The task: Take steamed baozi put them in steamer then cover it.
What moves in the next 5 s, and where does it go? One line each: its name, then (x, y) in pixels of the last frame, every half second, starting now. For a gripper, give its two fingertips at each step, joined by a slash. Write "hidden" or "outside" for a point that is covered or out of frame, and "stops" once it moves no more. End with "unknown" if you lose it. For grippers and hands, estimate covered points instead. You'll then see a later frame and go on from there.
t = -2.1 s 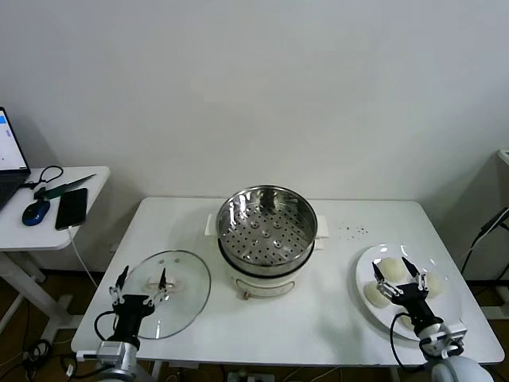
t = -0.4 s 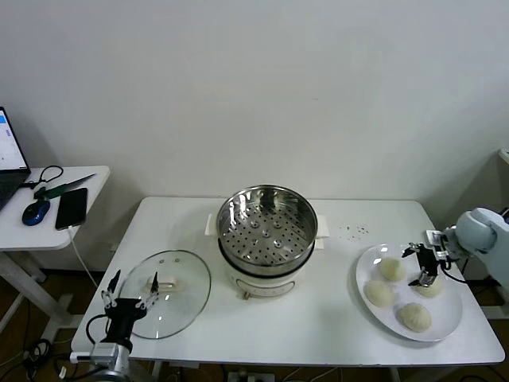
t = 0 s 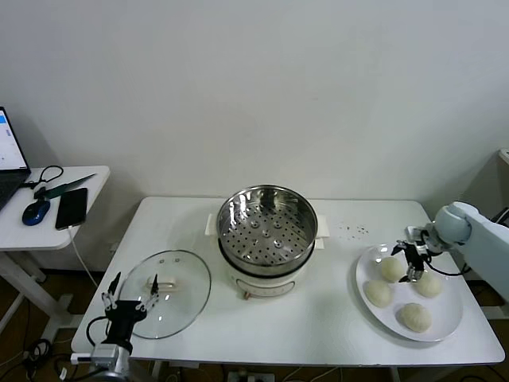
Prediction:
white baozi: (392, 269) (392, 269) (390, 263) (352, 208) (301, 187) (272, 199) (270, 213) stops
robot's left gripper: (120, 275)/(155, 277) (119, 277)/(154, 279) (120, 278)/(155, 280) (121, 281)/(156, 284) (123, 282)/(158, 285) (121, 282)/(157, 285) (121, 285)/(156, 287) (119, 286)/(155, 289) (121, 287)/(157, 290) stops
robot's right gripper: (388, 257)/(395, 284) (388, 260)/(395, 282) (379, 246)/(388, 267) (335, 190)/(351, 208) (275, 180)/(299, 189) (259, 203)/(283, 206) (257, 217)/(280, 218) (257, 210)/(285, 212) (291, 185)/(318, 200) (357, 220)/(372, 249) (380, 267)/(389, 297)

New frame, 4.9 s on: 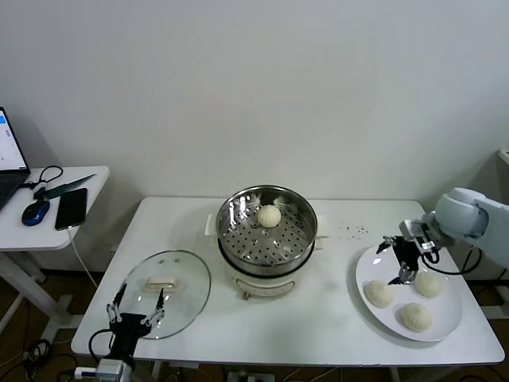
white baozi: (379, 294) (379, 294) (379, 294) (379, 290) (378, 253) (329, 196) (266, 206) (258, 215) (251, 225) (244, 234) (244, 234)
robot's left gripper: (126, 286)/(161, 291) (123, 290)/(158, 295) (125, 292)/(160, 296) (125, 294)/(160, 298) (128, 293)/(163, 298) (138, 289)/(172, 294) (138, 287)/(173, 293) (134, 293)/(168, 298) (133, 297)/(167, 301) stops
robot's right gripper: (378, 261)/(388, 292) (382, 276)/(389, 306) (374, 280)/(380, 309) (374, 281)/(380, 304) (369, 235)/(375, 258) (317, 186)/(320, 209) (257, 205)/(262, 227) (243, 226)/(247, 248) (241, 224)/(246, 248) (255, 214)/(261, 240) (321, 220)/(331, 248)

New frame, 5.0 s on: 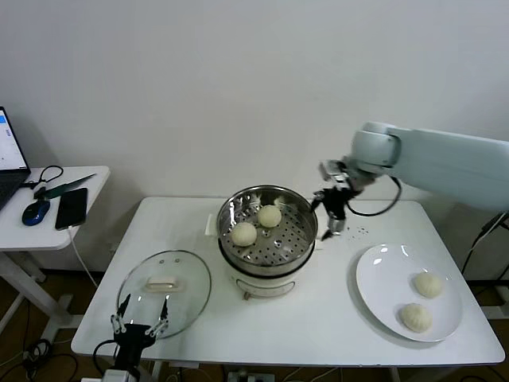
white baozi: (415, 318) (415, 318) (415, 318) (415, 318) (414, 315) (402, 287) (363, 229) (318, 238) (272, 247) (270, 252) (270, 252)
robot's left gripper: (130, 297)/(166, 301) (123, 303)/(159, 306) (121, 309)/(157, 312) stops
robot's right gripper: (321, 220)/(331, 248) (381, 270)/(393, 302) (407, 298)/(420, 330) (409, 302)/(422, 333) (407, 305)/(419, 332) (394, 276)/(409, 299) (342, 210)/(366, 224) (282, 216)/(308, 220) (259, 250)/(284, 249) (254, 257)/(285, 254) (263, 230)/(295, 232)

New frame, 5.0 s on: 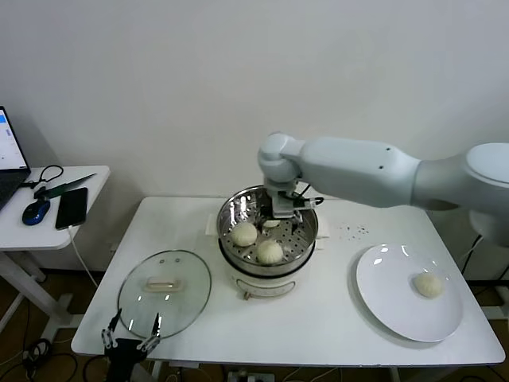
white baozi: (428, 284) (428, 284) (428, 284) (428, 284) (428, 284) (426, 281) (423, 274) (390, 236) (353, 217) (327, 222) (301, 228)
robot's left gripper: (121, 312)/(157, 316) (123, 301)/(159, 305) (121, 299)/(157, 304) (121, 302)/(157, 307) (121, 305)/(157, 310) (121, 306)/(157, 311) (122, 307)/(158, 312) (127, 304)/(163, 310) (138, 299)/(173, 306) (139, 295)/(173, 303) (139, 292)/(173, 299)
robot's right gripper: (263, 230)/(295, 232) (319, 204)/(341, 227) (384, 239)/(394, 269) (419, 266)/(428, 296) (422, 271)/(430, 300) (420, 270)/(429, 297) (420, 269)/(427, 291) (388, 227)/(393, 248) (324, 190)/(328, 210) (291, 201)/(295, 222) (289, 219)/(294, 239)

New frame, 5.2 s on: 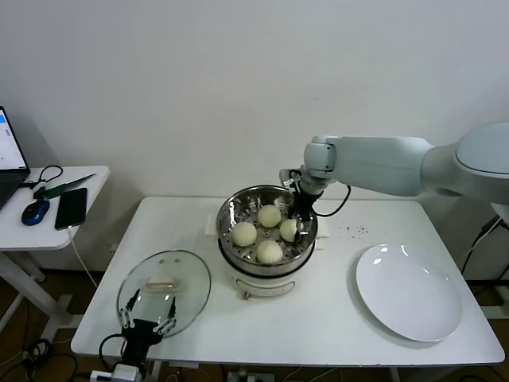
glass lid with white handle: (164, 294) (164, 294) (164, 294) (164, 294) (164, 294) (164, 294) (164, 294) (164, 294) (163, 293) (160, 288) (146, 273)
robot's left gripper: (139, 292)/(174, 300) (139, 291)/(173, 299) (136, 287)/(171, 294) (133, 286)/(169, 293) (121, 276)/(156, 286) (138, 278)/(154, 300) (155, 273)/(164, 294) (155, 265)/(163, 284) (156, 259)/(161, 275) (159, 263)/(160, 268) (147, 257)/(148, 259)
robot's right gripper: (289, 219)/(294, 242) (292, 211)/(298, 236) (298, 183)/(298, 211) (315, 174)/(301, 199) (347, 188)/(325, 206) (387, 218)/(361, 228) (397, 235)/(370, 244) (397, 239)/(370, 247) (393, 241)/(366, 250) stops

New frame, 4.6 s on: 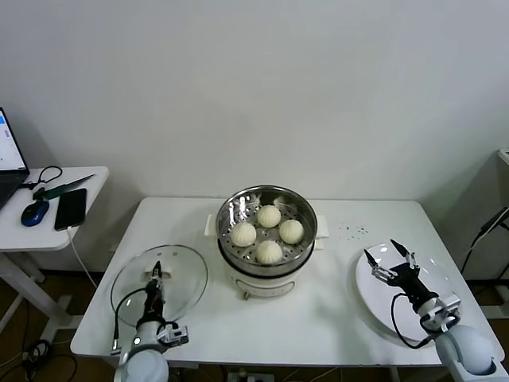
glass lid with white handle: (159, 286) (143, 270) (136, 249) (176, 221) (227, 208) (262, 220) (267, 225) stops
robot's left gripper: (158, 263)/(159, 266) (142, 256)/(143, 257) (125, 229)/(126, 231) (163, 195)/(164, 197) (217, 183)/(218, 185) (257, 191)/(258, 193) (267, 197)/(267, 199) (267, 199)/(267, 201) (267, 200)/(267, 202) (266, 201)/(266, 203) (261, 196)/(262, 212)
robot's right gripper: (392, 241)/(365, 250) (393, 238)/(367, 247) (395, 234)/(368, 244) (395, 232)/(369, 242) (401, 234)/(375, 244) (406, 236)/(379, 246) stops

